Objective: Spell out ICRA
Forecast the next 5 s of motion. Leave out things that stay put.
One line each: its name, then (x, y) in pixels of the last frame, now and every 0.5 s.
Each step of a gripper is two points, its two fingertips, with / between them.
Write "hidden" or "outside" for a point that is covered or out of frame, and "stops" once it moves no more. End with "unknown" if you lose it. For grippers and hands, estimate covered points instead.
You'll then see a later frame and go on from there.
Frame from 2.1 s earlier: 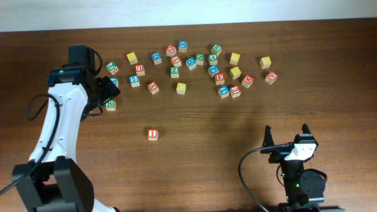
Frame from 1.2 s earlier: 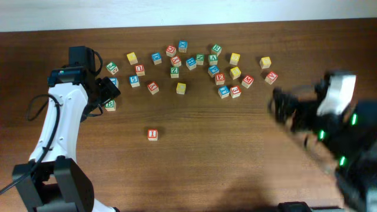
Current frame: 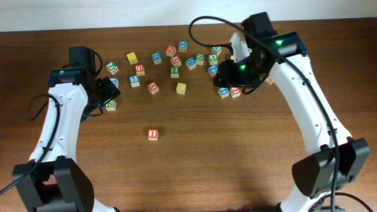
robot's right gripper: (214, 83)/(230, 84) (206, 86)/(234, 86) (206, 90)/(234, 91) (192, 94)/(219, 93) (181, 93)/(208, 92) (168, 97)/(192, 96) (173, 86)/(186, 86) (176, 86)/(185, 86) stops

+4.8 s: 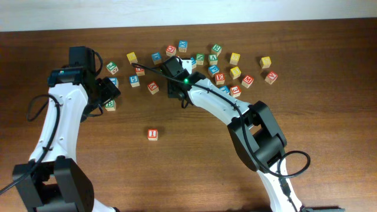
robot's right gripper: (177, 87)/(186, 87) (170, 89)/(194, 88) (170, 89)/(194, 88) (171, 88)/(192, 87) (170, 87)/(192, 87) (176, 87)/(187, 87) (183, 85)/(187, 85) (202, 88)/(207, 88) (206, 114)/(211, 113) (206, 121)/(211, 120) (204, 120)/(208, 120)

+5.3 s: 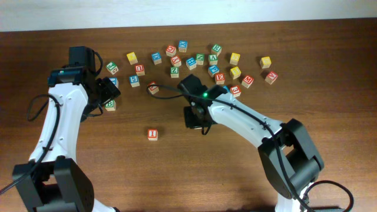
robot's right gripper: (194, 122)/(199, 122) (189, 127)/(194, 126) (180, 128)/(202, 125) (179, 128)/(202, 124) (179, 128)/(202, 124) (178, 128)/(203, 124) (178, 128)/(203, 124) (177, 128)/(203, 124) (178, 125)/(203, 120) (198, 115)/(225, 112) (199, 116)/(226, 112)

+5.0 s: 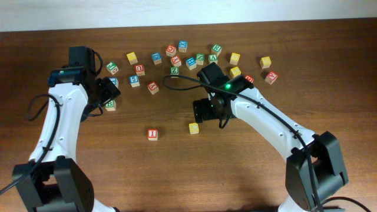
robot's right gripper: (199, 116)/(226, 112) (201, 119)/(228, 115) (200, 120)/(226, 116) (200, 120)/(226, 116) (206, 119)/(220, 117) (212, 118)/(213, 118) (211, 121)/(211, 121) (199, 130)/(199, 130) (199, 131)/(199, 131) (195, 132)/(195, 131) (199, 127)/(199, 127)

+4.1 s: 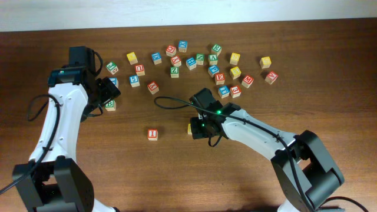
yellow letter C block: (193, 129) (191, 129) (190, 129) (188, 129) (188, 129) (187, 129) (186, 129) (184, 129) stops
robot's right gripper: (198, 131)/(199, 131) (195, 131)/(196, 131) (199, 126)/(199, 126) (195, 129)/(195, 129) (192, 130)/(193, 130) (192, 130)/(192, 130) (192, 130)/(192, 130) (190, 130)/(191, 130) (189, 130)/(189, 130) (193, 130)/(195, 130) (198, 126)/(199, 126)

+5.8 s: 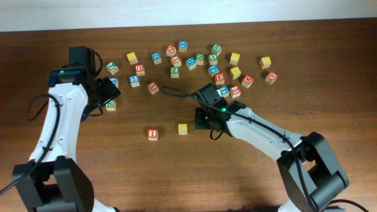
robot's left gripper: (87, 114)/(111, 96) (87, 114)/(111, 96) (87, 114)/(111, 96) (87, 114)/(111, 96) (87, 114)/(111, 96) (87, 114)/(111, 96) (87, 114)/(111, 96) (87, 114)/(111, 96) (87, 110)/(111, 92) (113, 101)/(113, 101) (146, 111)/(163, 107)
robot's right gripper: (204, 119)/(204, 119) (204, 120)/(208, 120) (193, 120)/(218, 121) (193, 116)/(218, 117) (246, 99)/(269, 111) (283, 101)/(304, 118) stops

